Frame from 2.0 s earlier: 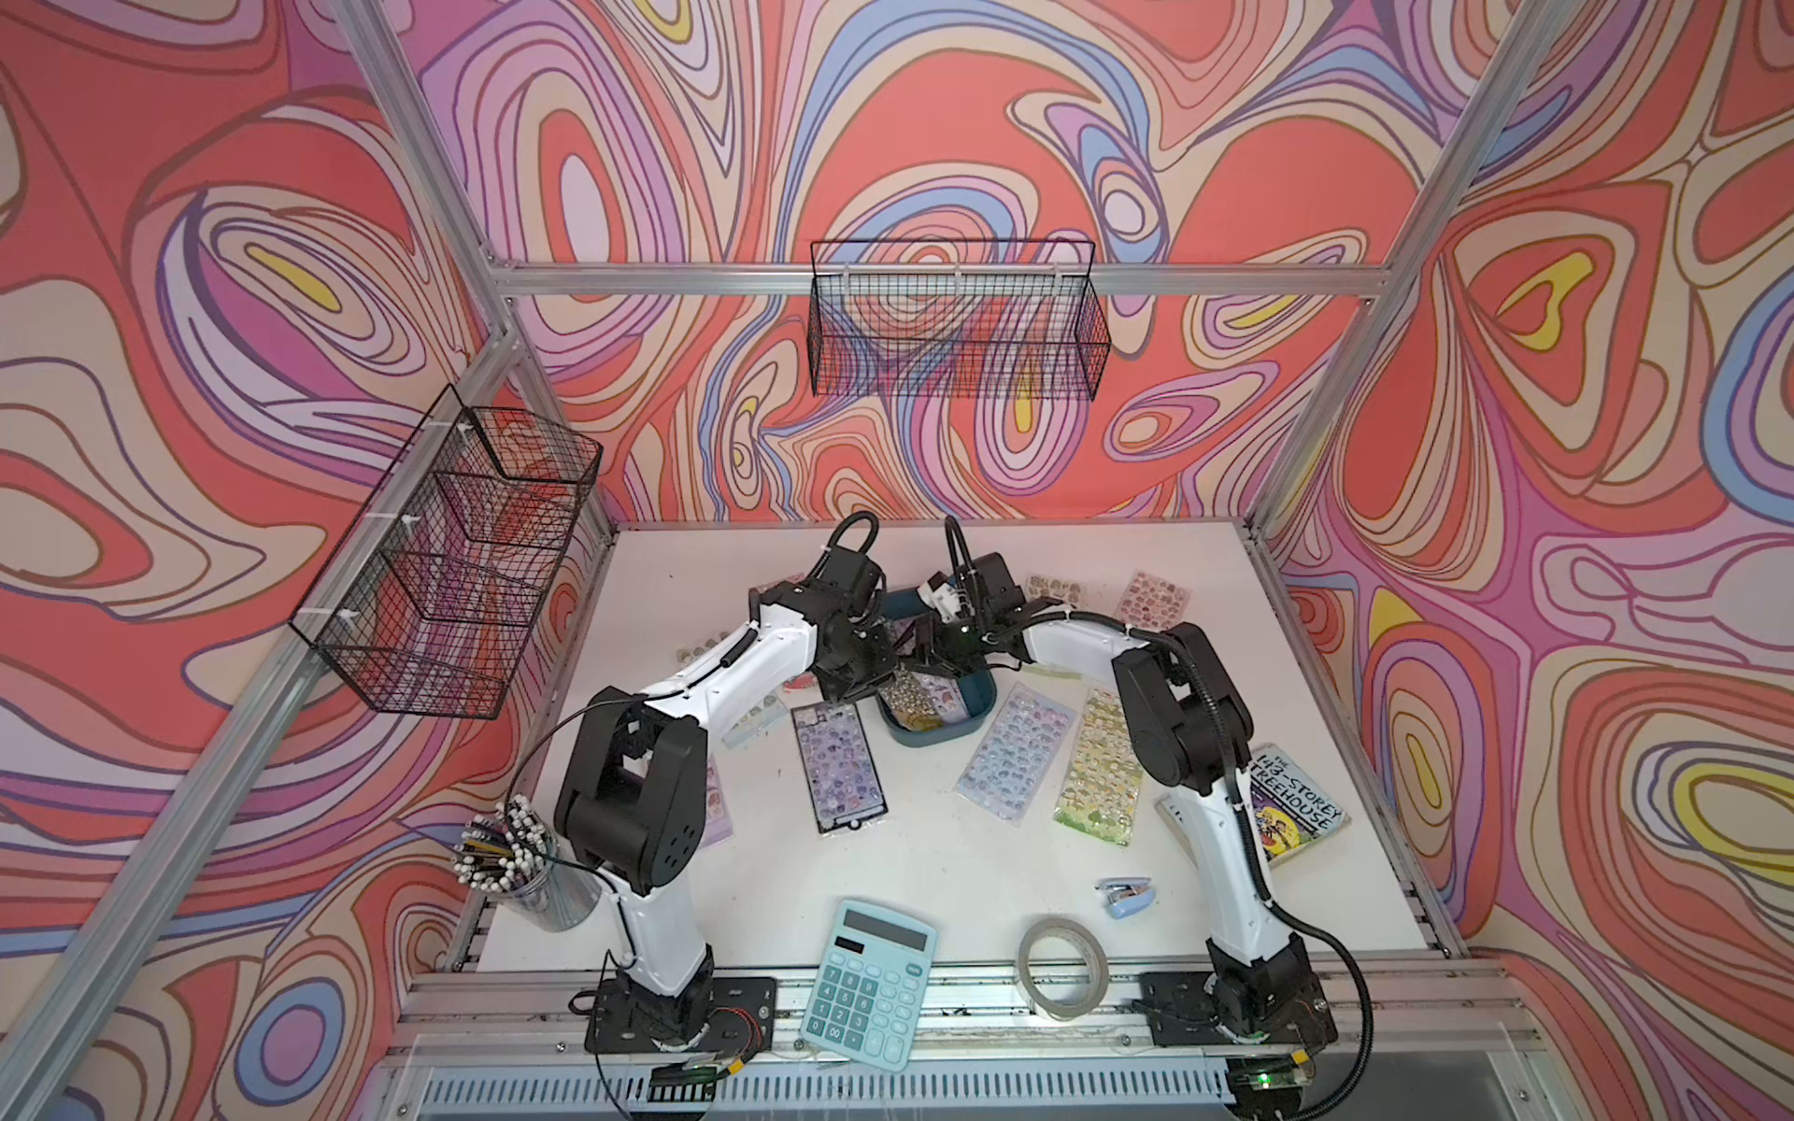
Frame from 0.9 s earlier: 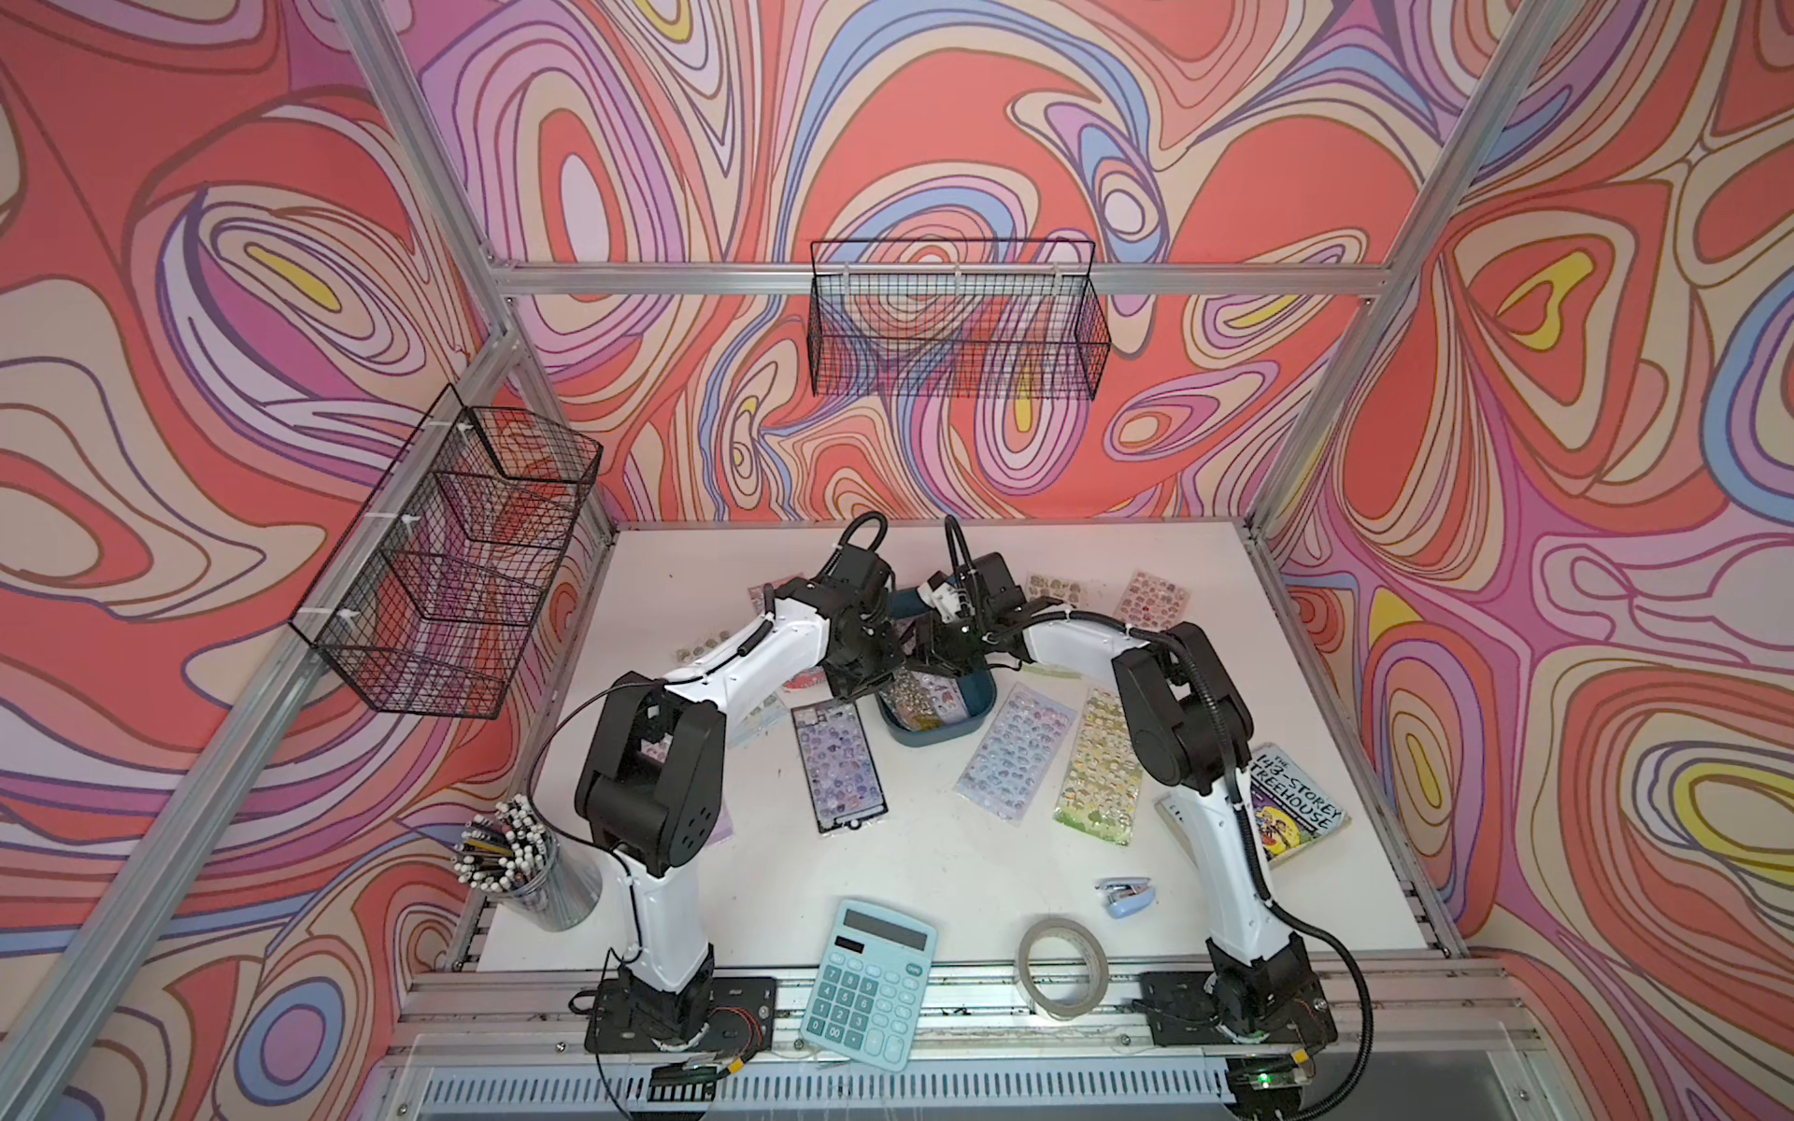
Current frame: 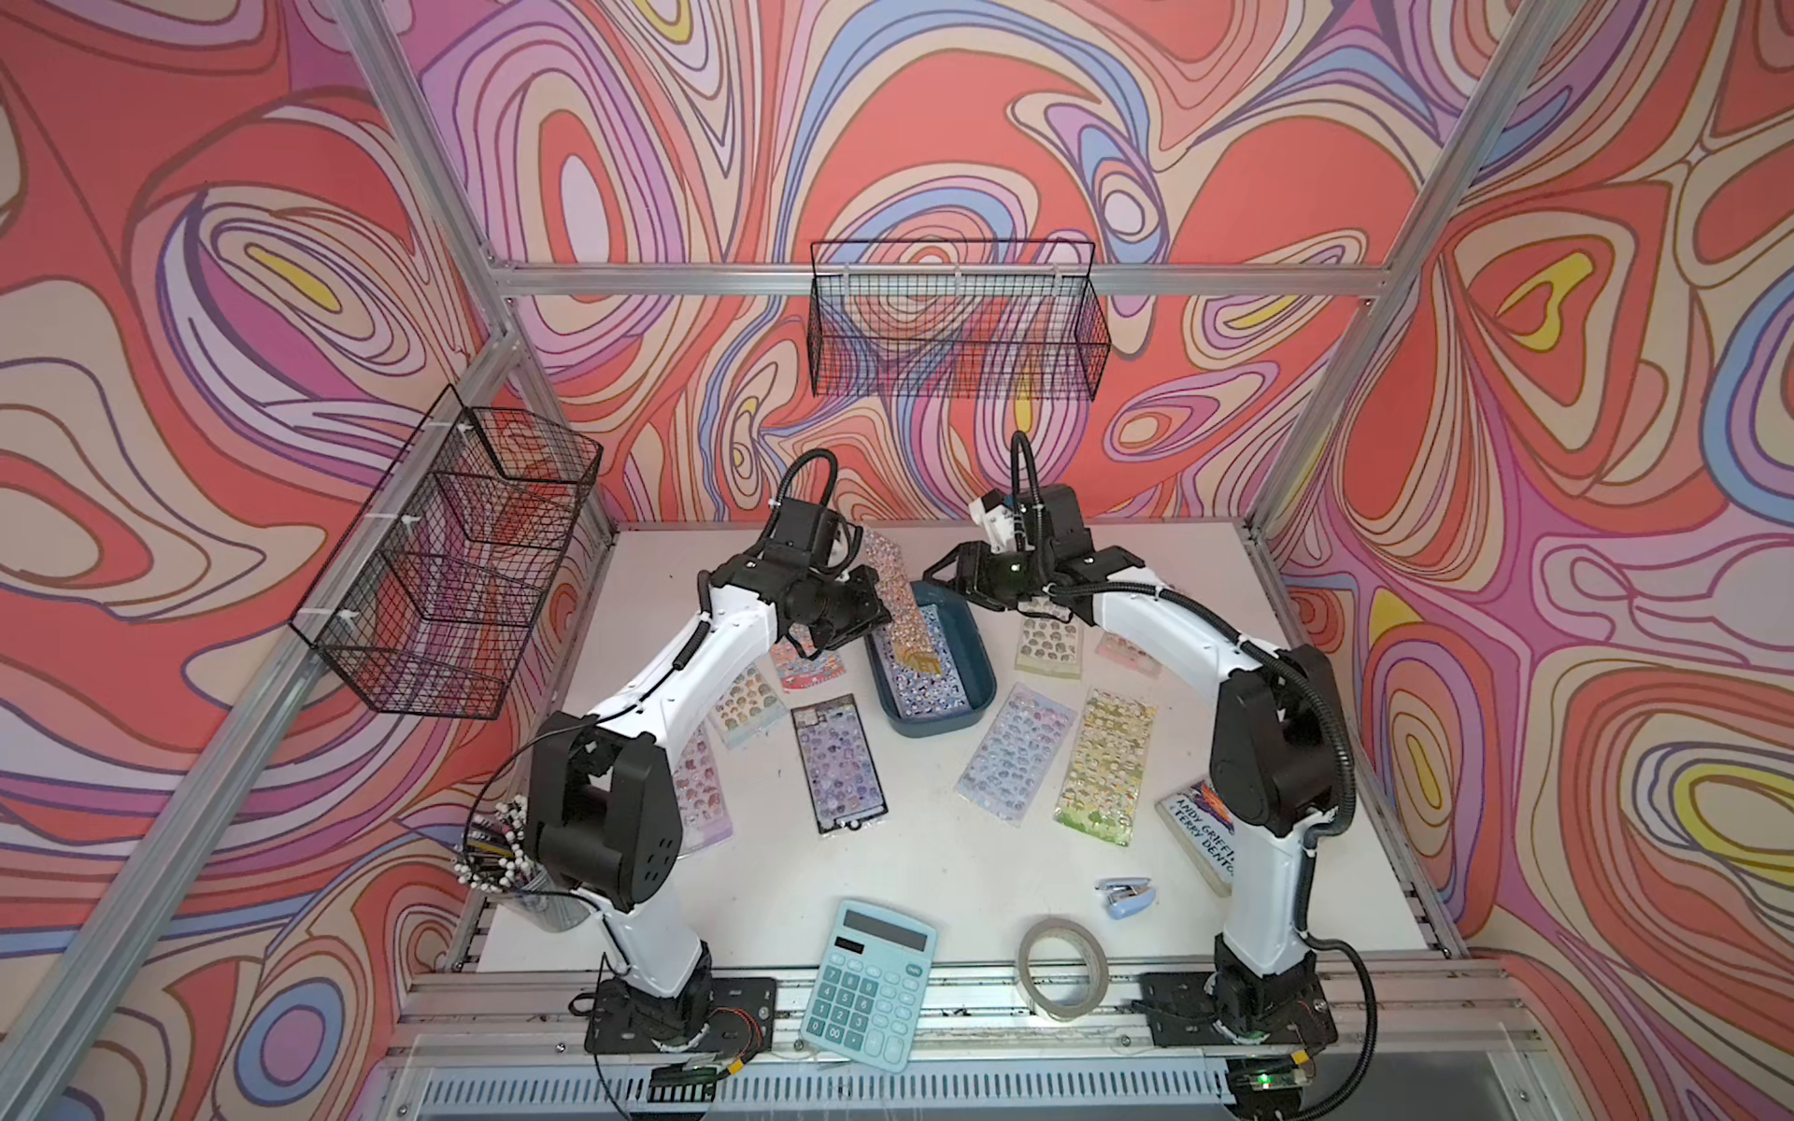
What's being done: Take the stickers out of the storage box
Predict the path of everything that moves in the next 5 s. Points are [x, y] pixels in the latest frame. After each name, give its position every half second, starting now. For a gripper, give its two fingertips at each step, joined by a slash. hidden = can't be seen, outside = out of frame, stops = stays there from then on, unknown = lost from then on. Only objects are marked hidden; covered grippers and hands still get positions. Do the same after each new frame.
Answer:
orange-yellow sticker sheet: [900, 603] [889, 569] [906, 557] [970, 560] [1185, 584] stops
salmon pink sticker sheet: [1144, 619] [1144, 619] [1144, 619] [1144, 619] [1143, 618] [1138, 612] [1133, 606] [1123, 596] stops
robot's left gripper: [888, 618]/[889, 618] [878, 590]/[879, 590] [887, 584]/[887, 584] [860, 608]/[901, 572] [853, 631]/[897, 595] [853, 637]/[896, 600] [853, 646]/[896, 609] stops
robot's right gripper: [926, 576]/[946, 586] [920, 586]/[933, 600] [917, 575]/[918, 575] [962, 549]/[962, 549] [1191, 621]/[1191, 621] [1229, 644]/[1229, 644] [1196, 639]/[1196, 639] [1183, 593]/[1183, 593] [1199, 582]/[1199, 582] [1194, 596]/[1213, 605] [1216, 565]/[1247, 581]

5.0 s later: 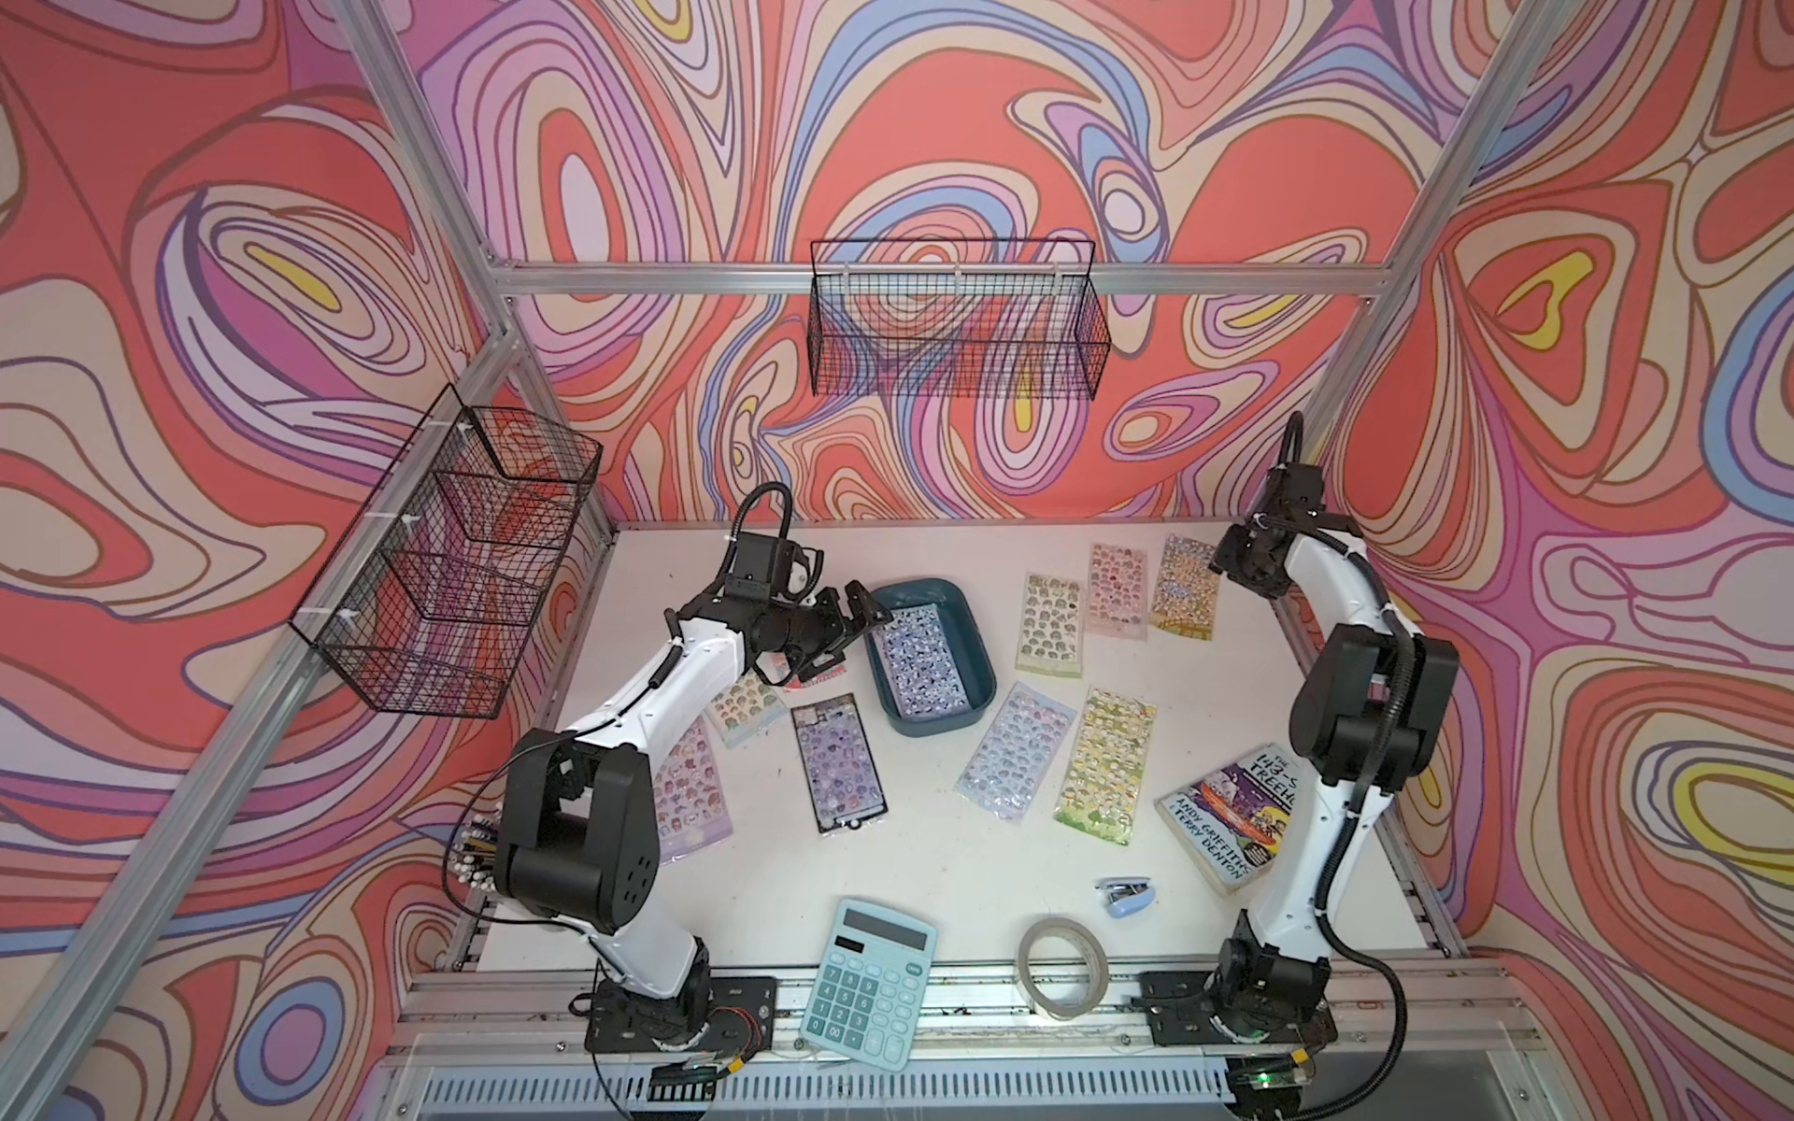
robot's left gripper: [845, 655]/[890, 619] [854, 678]/[886, 656] [851, 696]/[891, 672] [861, 694]/[895, 674] [871, 691]/[889, 681] [874, 692]/[888, 684] [874, 693]/[884, 687] [873, 693]/[881, 688] [875, 688]/[881, 685] [873, 689]/[879, 686] [854, 697]/[898, 673]
robot's right gripper: [1216, 565]/[1247, 581] [1019, 594]/[1046, 594] [934, 627]/[960, 623] [941, 672]/[968, 668] [933, 670]/[960, 667] [920, 666]/[938, 666] [918, 651]/[944, 651] [916, 658]/[947, 658] [913, 662]/[932, 665] [912, 652]/[912, 652] [914, 646]/[914, 646]

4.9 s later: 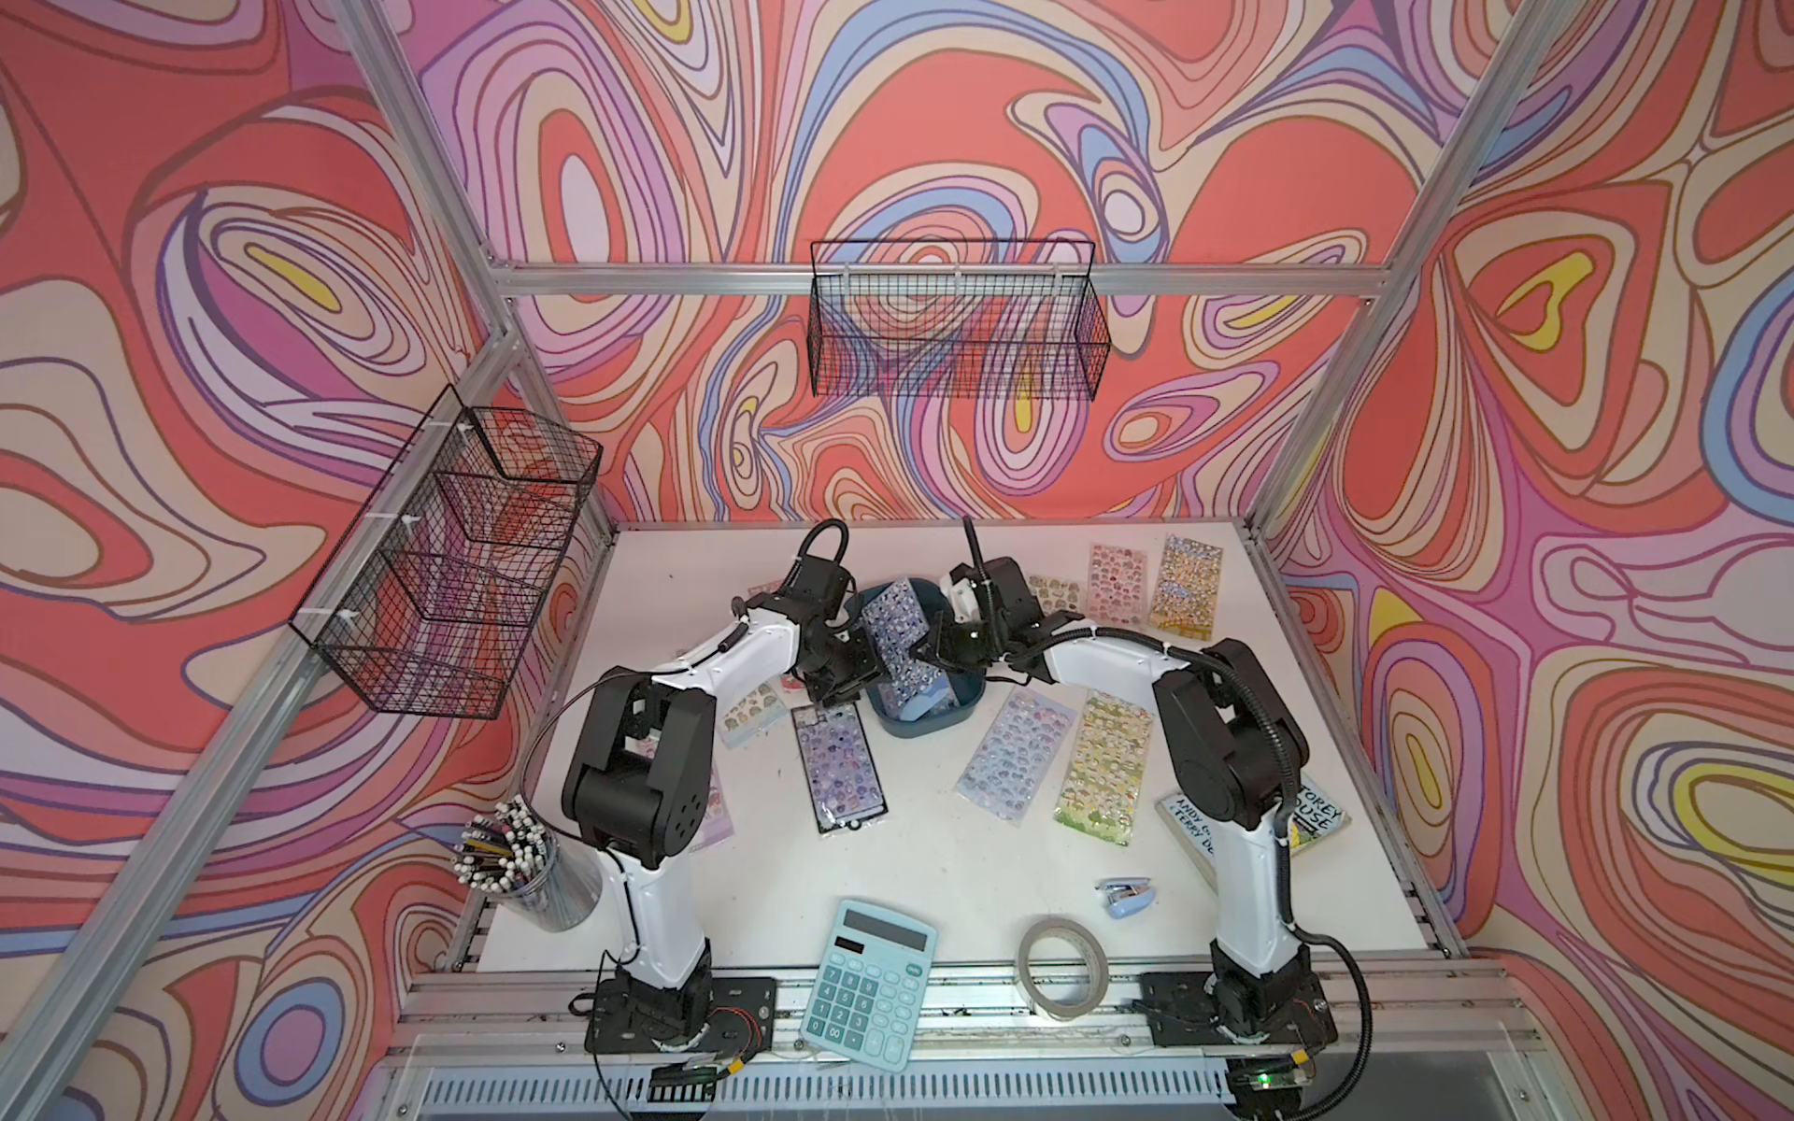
robot's left gripper: [861, 695]/[891, 679] [842, 682]/[896, 651] [842, 675]/[894, 642] [843, 675]/[894, 642] [842, 668]/[892, 634] [849, 646]/[893, 609] [856, 639]/[890, 609] [840, 671]/[873, 647] [862, 685]/[885, 669] [866, 683]/[880, 674] [871, 665]/[878, 660]
robot's right gripper: [912, 650]/[912, 650] [927, 617]/[927, 617] [924, 621]/[928, 623] [927, 631]/[927, 631] [924, 627]/[924, 627] [944, 586]/[944, 586] [925, 605]/[940, 607] [921, 641]/[945, 639] [915, 650]/[937, 648] [909, 659]/[921, 660] [921, 635]/[943, 636]

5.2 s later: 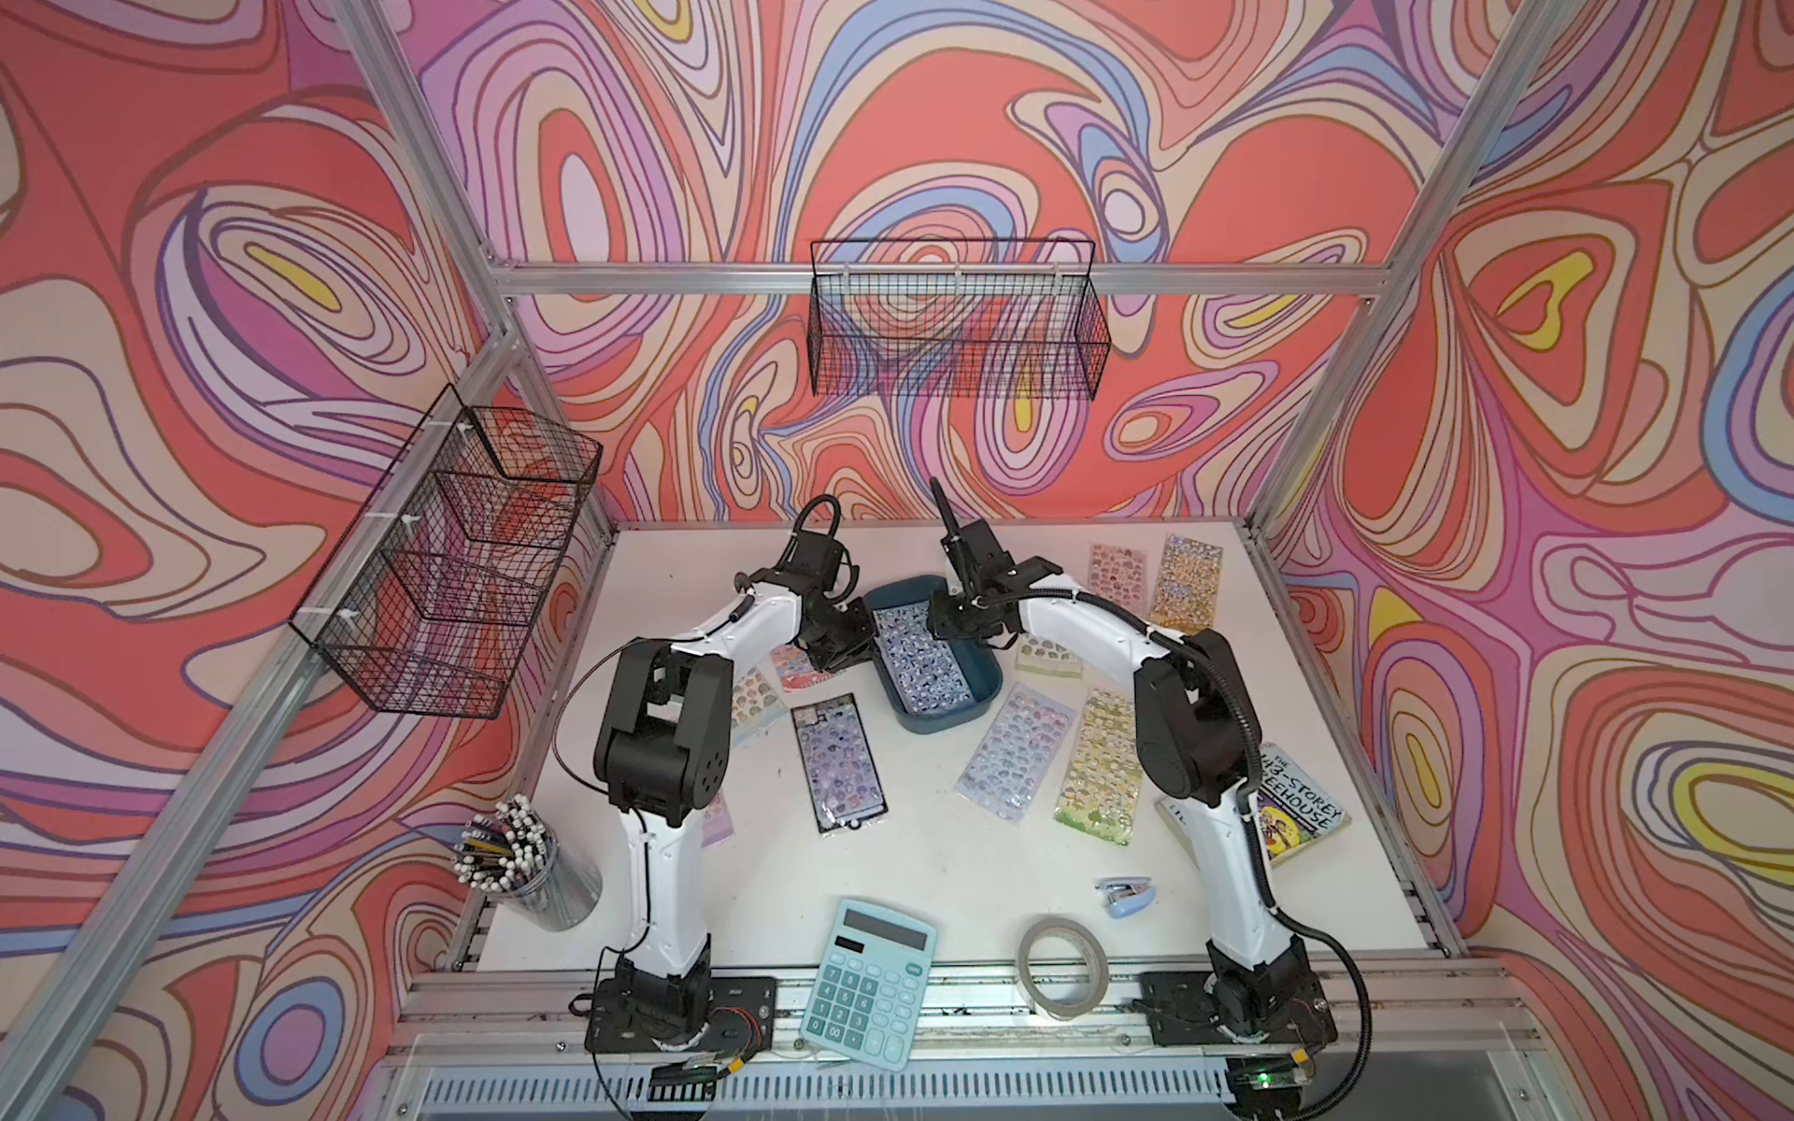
blue speckled sticker sheet: [922, 659] [921, 656] [913, 656] [910, 655] [909, 647] [916, 629] [928, 594] [971, 602] [1119, 635] [1202, 688] [1211, 695]
robot's left gripper: [875, 656]/[880, 653] [872, 652]/[878, 648] [871, 652]/[876, 649] [870, 651]/[875, 648] [858, 658]/[883, 642] [833, 647]/[882, 613] [843, 623]/[875, 585] [896, 612]/[920, 584] [897, 607]/[916, 586] [897, 619]/[917, 599] [897, 630]/[917, 608]
robot's right gripper: [929, 626]/[952, 625] [920, 656]/[945, 654] [912, 659]/[930, 663] [920, 642]/[925, 646] [919, 639]/[919, 639] [930, 604]/[930, 604] [950, 576]/[950, 576] [970, 584]/[970, 584] [1154, 625]/[1154, 625] [1238, 680]/[1238, 680] [1253, 690]/[1253, 690]

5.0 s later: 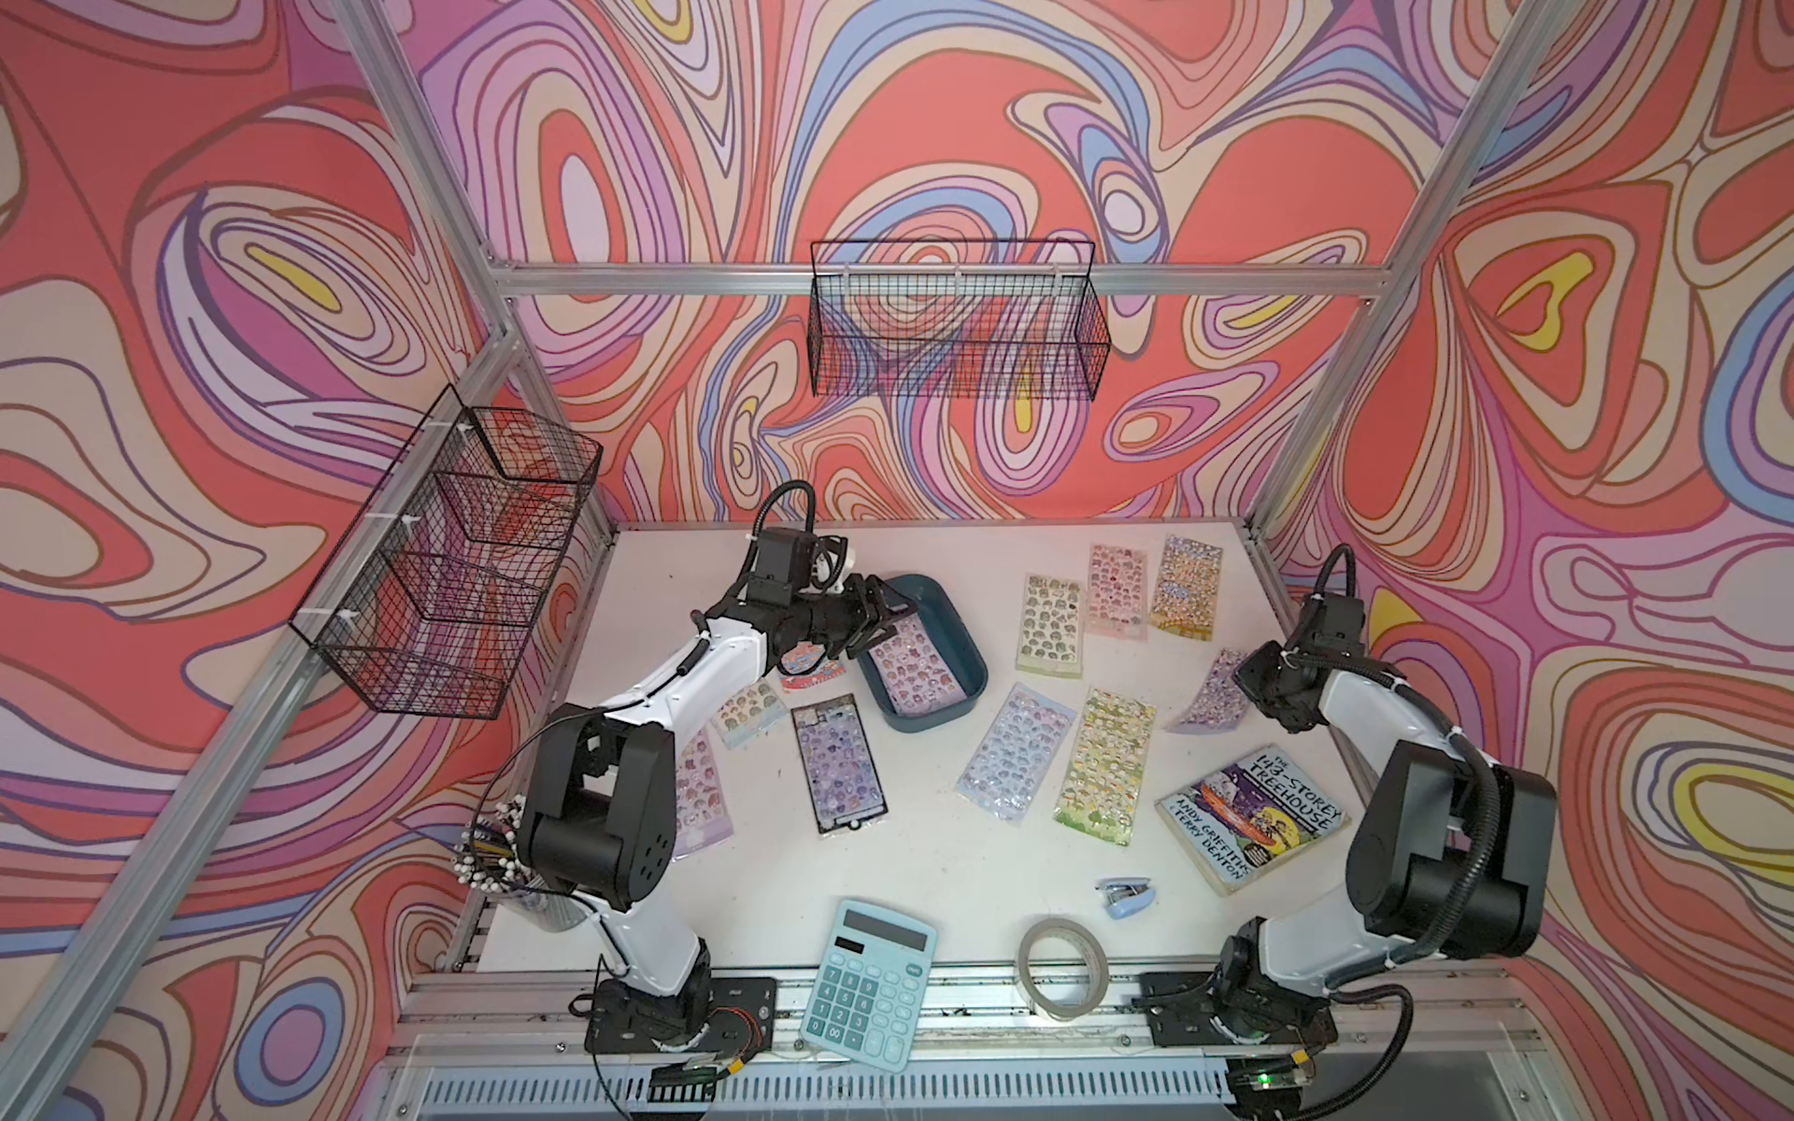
robot's left gripper: [897, 630]/[917, 608] [897, 633]/[918, 611] [897, 633]/[917, 611] [860, 640]/[903, 610] [806, 654]/[860, 623] [814, 670]/[866, 640] [839, 677]/[880, 656] [861, 690]/[884, 678] [864, 689]/[881, 680] [869, 679]/[882, 672] [871, 674]/[883, 668]
robot's right gripper: [1253, 690]/[1253, 690] [1245, 706]/[1248, 709] [1248, 703]/[1261, 717] [1266, 641]/[1281, 655] [1068, 563]/[1087, 565] [969, 601]/[984, 599] [931, 645]/[948, 642] [911, 651]/[938, 645] [910, 654]/[939, 649] [902, 652]/[929, 652] [902, 650]/[915, 655]

